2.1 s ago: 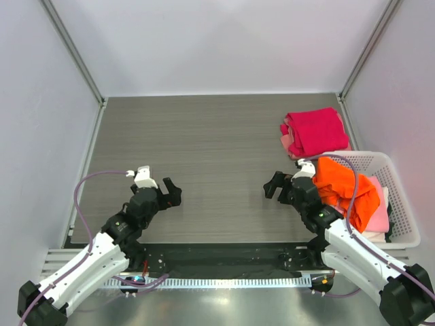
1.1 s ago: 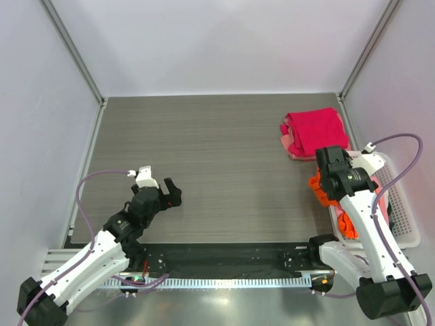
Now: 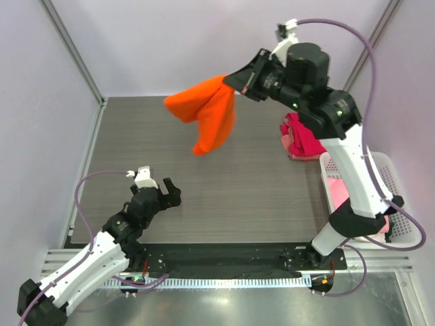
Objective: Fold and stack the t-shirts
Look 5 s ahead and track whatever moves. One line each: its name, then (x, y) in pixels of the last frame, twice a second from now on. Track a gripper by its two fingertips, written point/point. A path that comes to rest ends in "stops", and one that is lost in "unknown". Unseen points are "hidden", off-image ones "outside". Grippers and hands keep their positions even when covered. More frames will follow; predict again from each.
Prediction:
orange t-shirt: (206, 111) (189, 147) (185, 176) (196, 173) (208, 169) (217, 166) (217, 166) (218, 167) (221, 168) (221, 168) (220, 164)
robot's left gripper: (157, 193)/(179, 189) (154, 188)/(174, 184) (148, 198)/(169, 188) (152, 204)/(172, 192) (154, 197)/(174, 186) (149, 194)/(169, 181) (150, 196)/(169, 182) (165, 186)/(180, 176) (174, 174)/(177, 172) (175, 169)/(175, 169) (170, 163)/(170, 163)
robot's right gripper: (227, 79)/(227, 79) (244, 159)/(265, 162) (203, 201)/(221, 195) (208, 185)/(217, 184) (223, 157)/(240, 158) (198, 193)/(211, 190) (209, 199)/(209, 199) (240, 196)/(240, 196) (236, 199)/(248, 199) (223, 205)/(236, 203) (233, 195)/(233, 195)

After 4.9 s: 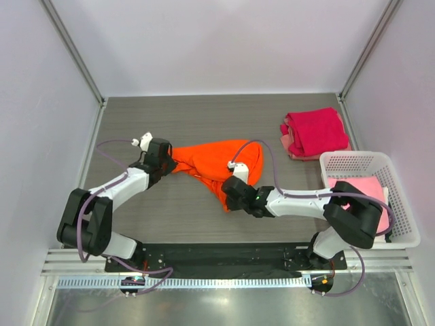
orange t-shirt: (221, 168) (216, 149) (209, 140) (201, 170) (181, 163) (188, 177) (220, 199) (226, 192) stops
robot's left gripper: (172, 164)/(173, 163) (146, 130)/(147, 130) (97, 95)/(97, 94) (102, 100)/(102, 100) (77, 98)/(77, 98) (94, 80)/(94, 80) (157, 88)/(158, 87) (147, 136)/(162, 118) (160, 173)/(176, 158) (166, 177)/(179, 166) (175, 167)/(177, 166)
robot's right gripper: (229, 200)/(229, 200) (272, 130)/(273, 130) (309, 112)/(309, 113) (295, 130)/(295, 130) (271, 146)/(271, 145) (274, 145)/(274, 145) (261, 122)/(278, 129) (258, 135)/(275, 142) (253, 142)/(270, 147) (257, 126)/(259, 127) (251, 131)/(251, 131)

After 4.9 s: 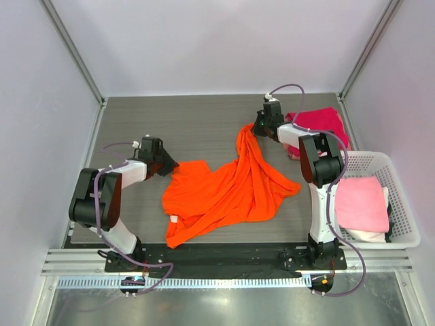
orange t-shirt: (226, 192) (222, 189) (213, 173) (207, 153) (185, 186) (198, 178) (201, 151) (201, 151) (201, 151) (201, 151) (210, 153)
robot's left gripper: (174, 168)/(178, 164) (169, 151)/(170, 151) (143, 113)/(143, 113) (42, 85)/(43, 85) (97, 69)/(98, 69) (162, 92)/(162, 92) (148, 85)/(164, 70) (131, 133)/(140, 111) (137, 170)/(146, 150) (135, 196)/(146, 177) (142, 207)/(152, 190)
robot's right gripper: (252, 131)/(252, 131) (261, 127)/(261, 127) (279, 132)/(279, 132) (317, 124)/(317, 124) (298, 135)/(298, 135) (268, 131)/(269, 131) (255, 102)/(270, 110) (275, 159)/(281, 162) (271, 174)/(277, 178) (271, 172)/(271, 173) (298, 178)/(298, 178)

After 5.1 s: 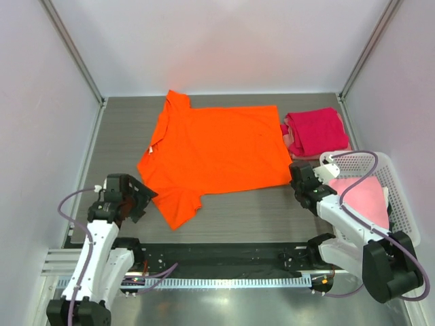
orange t-shirt: (213, 153) (213, 153) (213, 153) (214, 154) (214, 154) (216, 149) (216, 144) (216, 140) (217, 136) stops
robot's left gripper: (145, 211)/(156, 194) (162, 219)/(174, 209) (169, 223)/(176, 216) (173, 227)/(180, 221) (174, 214)/(174, 213) (165, 190)/(165, 190) (160, 152)/(160, 152) (164, 125)/(164, 124) (168, 111)/(168, 111) (164, 108)/(171, 102) (155, 132)/(171, 116)
robot's right gripper: (300, 181)/(300, 181) (301, 182)/(301, 182) (301, 181)/(301, 181) (303, 181)/(303, 181) (303, 181)/(303, 181) (301, 178)/(301, 178) (292, 156)/(292, 156) (285, 139)/(285, 139) (290, 132)/(290, 132) (284, 125)/(287, 129) (288, 144)/(295, 152)

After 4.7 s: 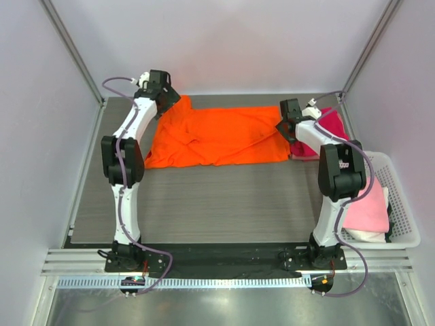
orange t-shirt: (217, 135) (217, 135) (217, 135) (217, 136) (217, 137) (214, 135) (214, 151) (217, 165) (211, 154) (200, 145) (197, 142)
robot's left gripper: (163, 114)/(177, 101) (153, 139)/(169, 122) (156, 171)/(170, 155) (151, 175)/(164, 161) (147, 169)/(152, 160) (141, 162)/(141, 161) (130, 152)/(130, 152) (136, 197)/(136, 197) (127, 144)/(127, 143) (104, 120)/(104, 119) (106, 100)/(106, 99)
robot's right gripper: (283, 130)/(290, 138) (287, 158)/(293, 166) (282, 154)/(284, 158) (284, 158)/(284, 159) (284, 160)/(284, 160) (288, 159)/(288, 159) (294, 149)/(294, 149) (294, 192)/(294, 192) (292, 148)/(292, 149) (303, 115)/(303, 115) (300, 102)/(300, 102)

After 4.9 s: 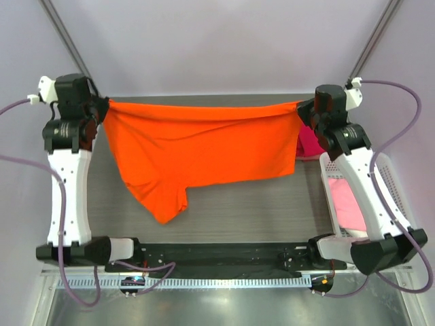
orange t-shirt: (197, 149) (199, 97) (205, 126) (209, 155) (211, 165) stops
robot's left gripper: (102, 102)/(103, 101) (105, 65)/(105, 65) (129, 138)/(129, 138) (132, 185)/(132, 185) (124, 199)/(132, 177) (139, 169)/(150, 150) (144, 141)/(154, 123) (147, 128)/(157, 111) (144, 130)/(158, 118) (148, 130)/(161, 120) (160, 128)/(166, 124)
robot's right gripper: (301, 105)/(301, 105) (296, 72)/(296, 72) (281, 131)/(281, 131) (283, 174)/(283, 174) (289, 176)/(295, 183) (285, 151)/(297, 158) (271, 128)/(280, 132) (268, 130)/(279, 135) (268, 124)/(279, 128) (272, 126)/(277, 128) (273, 127)/(274, 128)

